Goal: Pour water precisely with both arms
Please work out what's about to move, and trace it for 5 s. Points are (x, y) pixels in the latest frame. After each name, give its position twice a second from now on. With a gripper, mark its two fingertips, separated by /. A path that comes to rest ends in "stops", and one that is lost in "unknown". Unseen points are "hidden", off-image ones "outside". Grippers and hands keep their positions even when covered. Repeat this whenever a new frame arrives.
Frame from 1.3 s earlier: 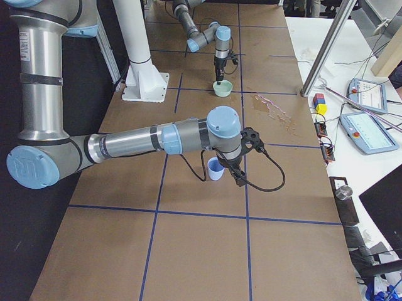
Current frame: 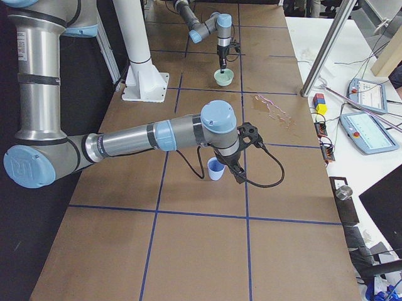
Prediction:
pale green bowl: (224, 77) (223, 69) (223, 61) (221, 53) (220, 46) (219, 41) (218, 37) stops
robot's left gripper: (223, 75)/(223, 75) (223, 67)/(223, 67) (223, 59)/(223, 60) (221, 52)/(221, 52) (221, 45)/(221, 45) (220, 37)/(220, 38) (220, 34)/(220, 34) (219, 34)/(219, 34) stops

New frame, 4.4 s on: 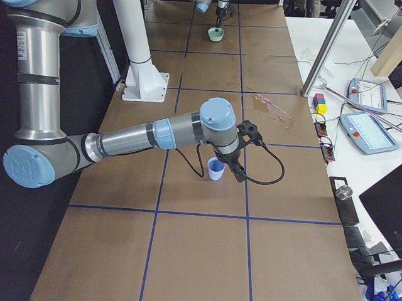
robot's left gripper: (218, 33)/(217, 33) (218, 32)/(217, 33) (222, 24)/(221, 28) (226, 8)/(226, 12) outside/(226, 1) outside outside outside stops
robot's right gripper: (227, 160)/(240, 179) (227, 159)/(240, 178) (227, 160)/(240, 179) (226, 165)/(239, 184) (222, 169)/(231, 190) (219, 171)/(225, 192) (212, 176)/(217, 198) (204, 185)/(209, 207) (203, 187)/(207, 209) (203, 188)/(207, 209) (201, 192)/(204, 214)

